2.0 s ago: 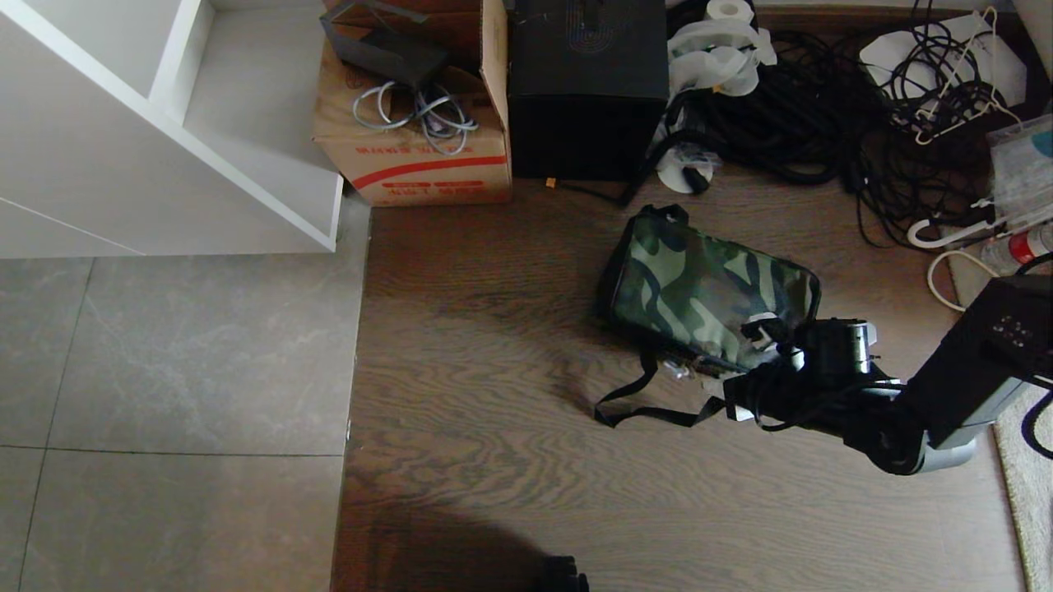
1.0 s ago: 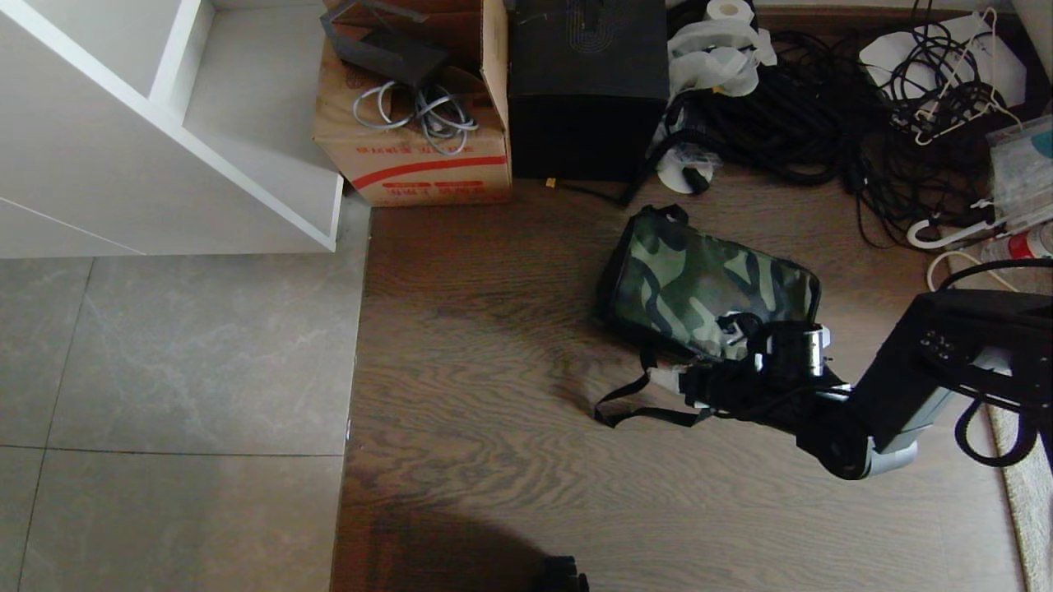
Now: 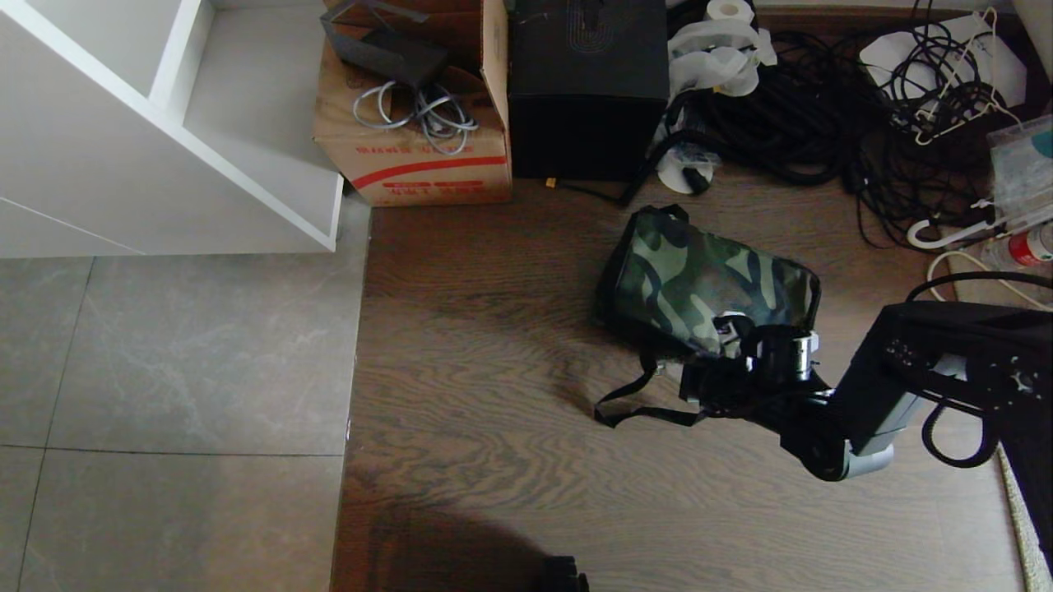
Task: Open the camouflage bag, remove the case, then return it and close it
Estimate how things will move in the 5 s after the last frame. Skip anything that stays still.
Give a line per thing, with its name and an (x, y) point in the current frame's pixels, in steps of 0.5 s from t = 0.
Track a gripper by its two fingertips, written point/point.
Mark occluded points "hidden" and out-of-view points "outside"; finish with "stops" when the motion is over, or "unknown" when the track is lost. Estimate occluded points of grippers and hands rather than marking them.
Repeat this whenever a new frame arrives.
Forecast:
robot's right gripper: (667, 356)/(679, 356) (676, 363)/(677, 362) (687, 373)/(688, 372) (673, 376)/(688, 372) (652, 361)/(688, 354) (655, 363)/(702, 357) (652, 354)/(701, 350) (663, 352)/(716, 353) (659, 358)/(716, 367) (647, 352)/(704, 366) (641, 339)/(696, 355)

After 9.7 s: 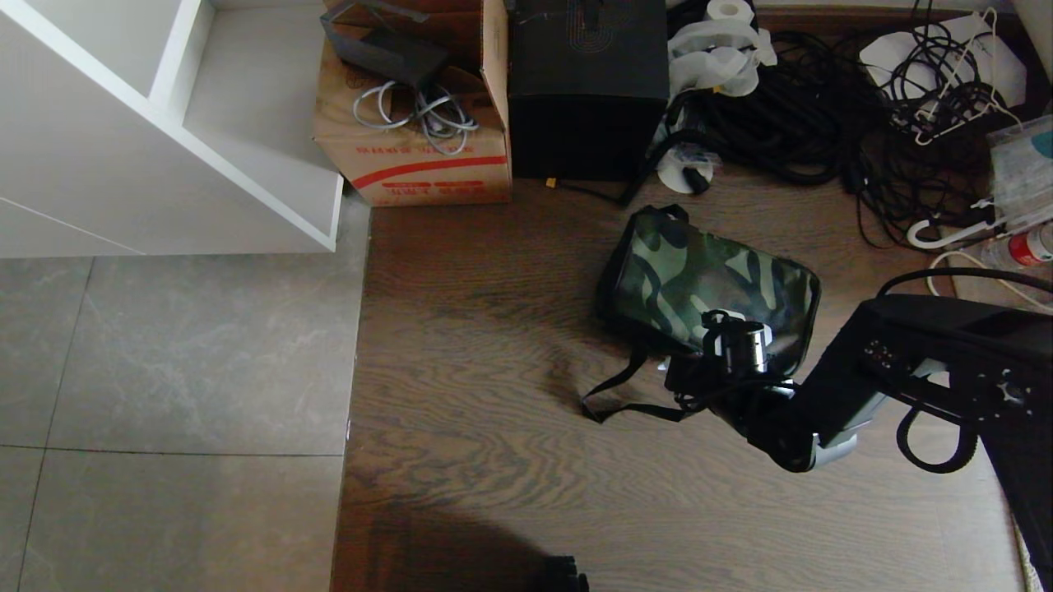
robot's right gripper: (668, 351)/(697, 356) (681, 357)/(682, 357) (689, 367)/(691, 367) (689, 358)/(690, 358) (666, 362)/(667, 362) (691, 381)/(692, 381) (715, 355)/(717, 354) (729, 331)/(731, 331) (722, 355)/(723, 355) (705, 356)/(706, 356) (685, 356)/(713, 350)

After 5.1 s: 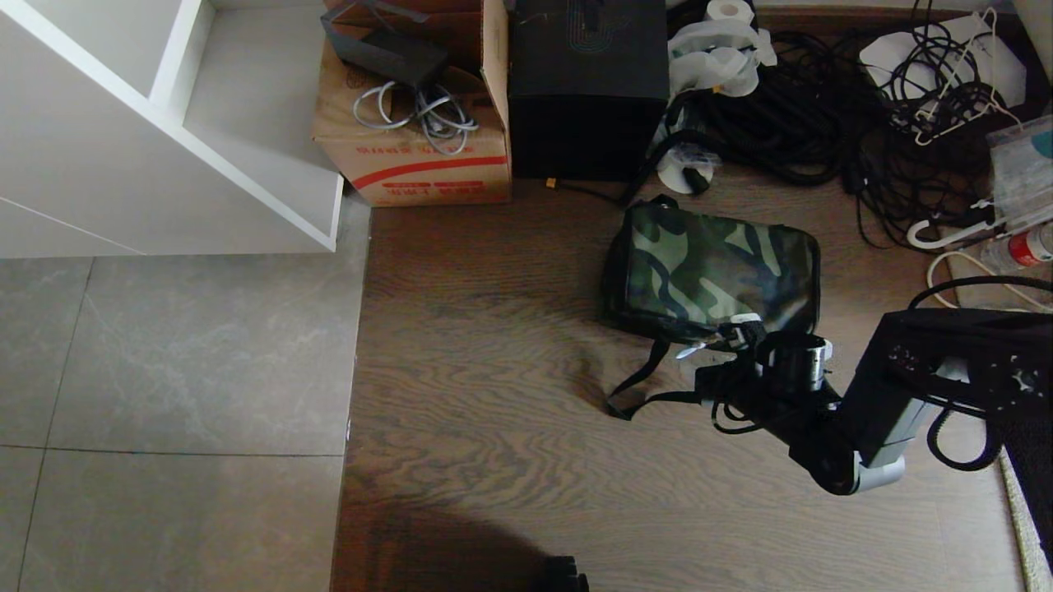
robot's right gripper: (682, 356)/(716, 349) (673, 344)/(720, 338) (670, 345)/(722, 339) (673, 345)/(726, 339) (677, 342)/(731, 337) (678, 352)/(732, 347) (678, 345)/(732, 341) (678, 345)/(733, 341) (692, 340)/(718, 339) (704, 348)/(705, 348) (711, 363)/(712, 363)

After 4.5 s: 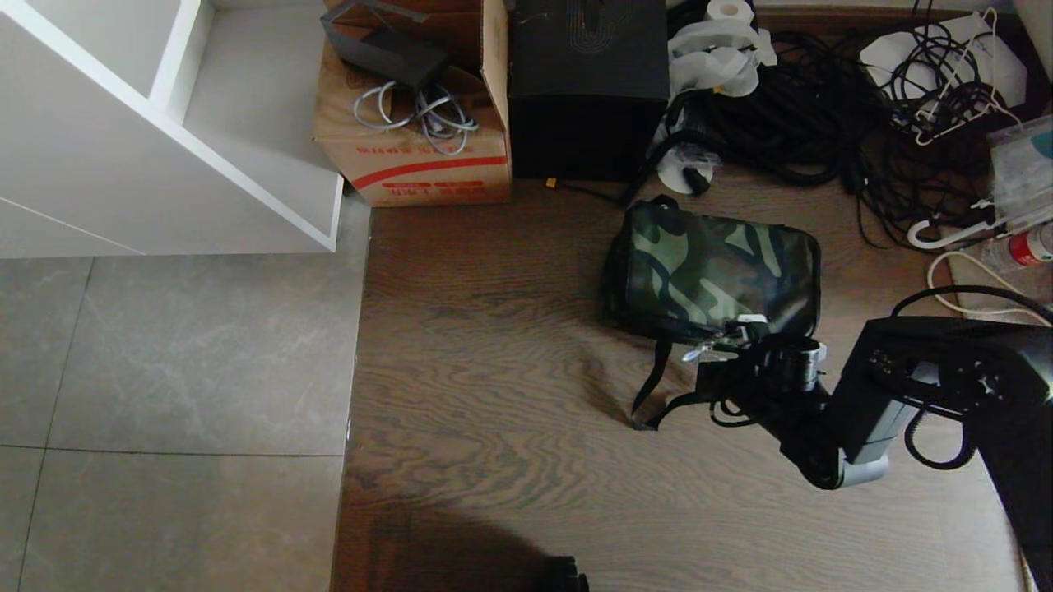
robot's right gripper: (704, 350)/(705, 350) (711, 364)/(712, 363) (715, 360)/(716, 360) (734, 352)/(735, 352) (737, 355)/(738, 355) (697, 352)/(718, 346) (681, 366)/(721, 354) (678, 363)/(726, 355) (680, 352)/(731, 354) (674, 345)/(725, 349) (674, 343)/(726, 347)

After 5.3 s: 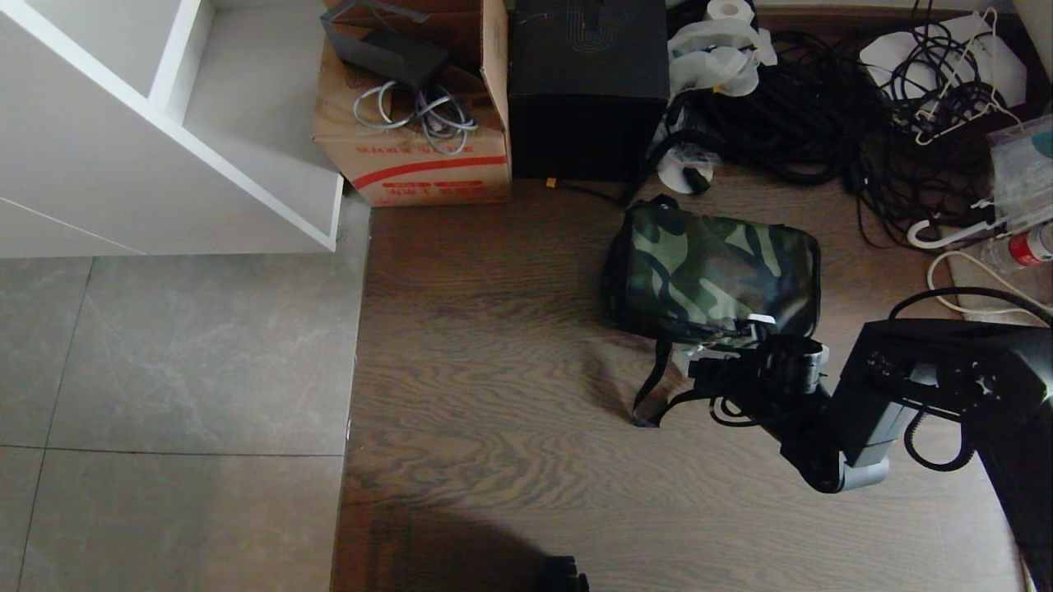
robot's right gripper: (677, 346)/(729, 349) (682, 341)/(734, 344) (681, 336)/(734, 340) (690, 334)/(720, 336) (701, 336)/(704, 337) (705, 358)/(708, 358) (712, 359)/(715, 360) (732, 355)/(735, 355) (751, 350)/(753, 350) stops

